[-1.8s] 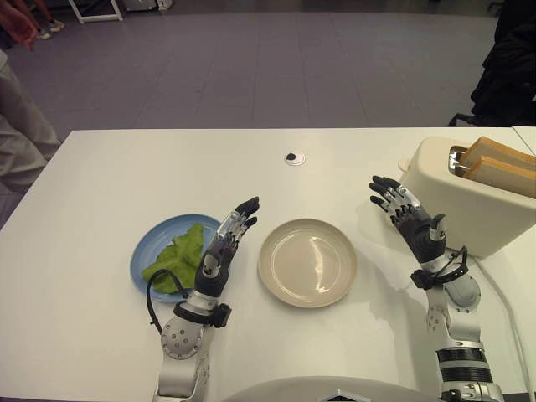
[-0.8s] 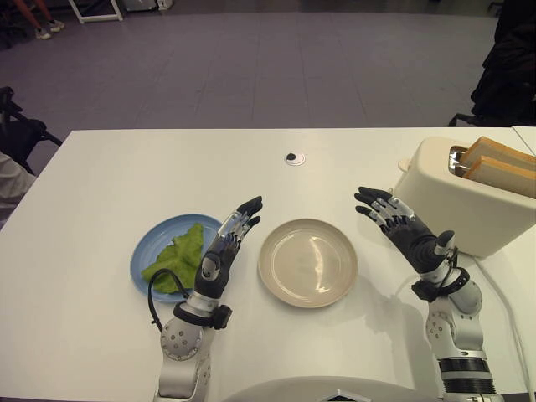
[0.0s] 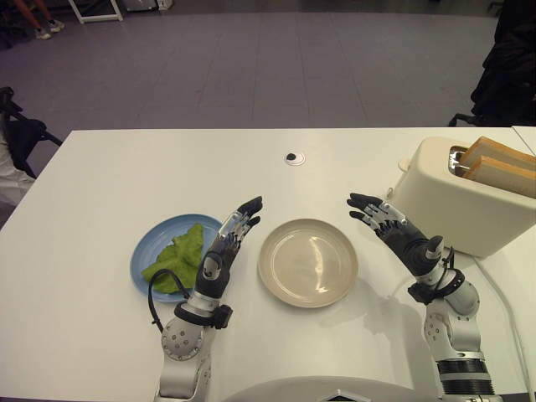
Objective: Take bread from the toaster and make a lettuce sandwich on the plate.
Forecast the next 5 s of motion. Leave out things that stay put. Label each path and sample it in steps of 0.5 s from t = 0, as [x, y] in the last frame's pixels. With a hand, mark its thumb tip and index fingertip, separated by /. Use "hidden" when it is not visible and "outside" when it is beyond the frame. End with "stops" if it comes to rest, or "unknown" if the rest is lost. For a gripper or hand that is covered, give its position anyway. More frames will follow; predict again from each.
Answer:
slice of white bread: [498, 186] [498, 186] [498, 187] [485, 192] [421, 218] [357, 243] [314, 260] [309, 265] stops
green lettuce leaf: [178, 260] [178, 260] [178, 260] [178, 260] [178, 260] [178, 260] [178, 260] [178, 260] [173, 255] [177, 242] [181, 241]
left robot hand: [211, 264]/[261, 198] [214, 265]/[264, 199] [218, 267]/[266, 201] [218, 266]/[263, 201] [206, 258]/[239, 193] [193, 250]/[215, 185] [179, 241]/[186, 183] [204, 281]/[182, 243] [177, 271]/[176, 246] [246, 224]/[253, 207] [238, 234]/[236, 208]
right robot hand: [440, 239]/[350, 195] [457, 220]/[405, 183] [474, 202]/[460, 171] [475, 190]/[491, 165] [416, 209]/[424, 186] [356, 228]/[357, 207] [312, 242]/[308, 221] [345, 206]/[311, 188] [348, 214]/[305, 188] [397, 198]/[345, 170] [405, 197]/[354, 169]

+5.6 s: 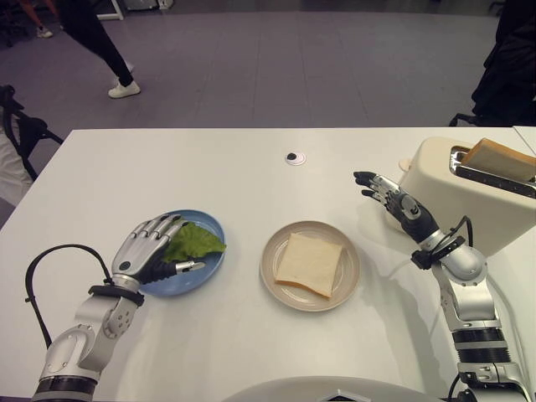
slice of white bread: [496, 168] [496, 168] [496, 168] [496, 168] [496, 168] [496, 168] [493, 170] [488, 170] [490, 161] [446, 159] [358, 201]
green lettuce leaf: [186, 242] [232, 244] [277, 247] [323, 249] [312, 250] [306, 250] stops
left robot hand: [204, 265]/[187, 222] [241, 256]/[231, 223] [277, 247]/[276, 224] [313, 238]/[320, 224] [301, 266]/[299, 223] [277, 274]/[277, 211] [255, 263]/[267, 196] [260, 265]/[273, 200] [262, 267]/[274, 202] [263, 266]/[273, 202] [269, 268]/[277, 201]
right robot hand: [402, 199]/[354, 173] [401, 198]/[354, 171] [401, 196]/[353, 169] [400, 194]/[353, 168] [396, 195]/[348, 168] [438, 175]/[413, 138] [493, 160]/[503, 120] [479, 173]/[491, 146] [486, 158]/[493, 133] [461, 147]/[467, 121] [375, 180]/[370, 157]

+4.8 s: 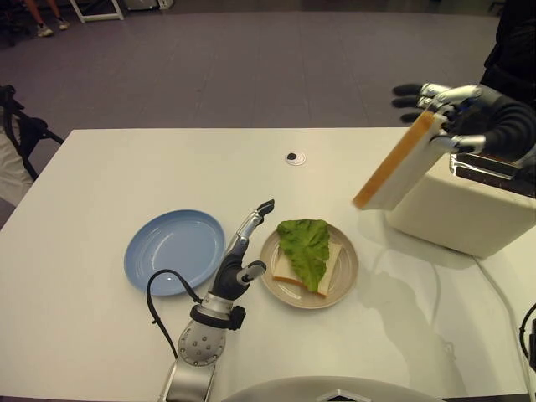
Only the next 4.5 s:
slice of white bread: [307, 264] [307, 265] [307, 267] [304, 258] [300, 251] [294, 247] [291, 245] [286, 221] [283, 201] [284, 196]
slice of white bread: [402, 162] [344, 225] [322, 265] [317, 253] [311, 245] [304, 242] [301, 242] [296, 216] [292, 196] [291, 190]
green lettuce leaf: [306, 250] [308, 252] [310, 253] [307, 245] [303, 239] [297, 235] [295, 234] [288, 208] [281, 188] [278, 183]
beige plate: [308, 265] [309, 266] [311, 268] [308, 259] [304, 253] [297, 248] [294, 246] [289, 221] [285, 200] [285, 195]
left robot hand: [264, 265]/[273, 201] [279, 277]/[283, 204] [296, 291]/[294, 208] [318, 339]/[322, 266] [313, 336]/[319, 275] [287, 311]/[304, 217] [258, 316]/[270, 261] [259, 286]/[263, 272] [249, 261]/[264, 226] [218, 266]/[253, 196]
right robot hand: [432, 142]/[439, 115] [351, 203]/[345, 182] [311, 242]/[303, 224] [305, 234]/[295, 215] [320, 182]/[299, 169] [372, 189]/[321, 167] [361, 281]/[327, 260] [328, 276]/[321, 263] [356, 235]/[328, 212] [414, 221]/[343, 179]

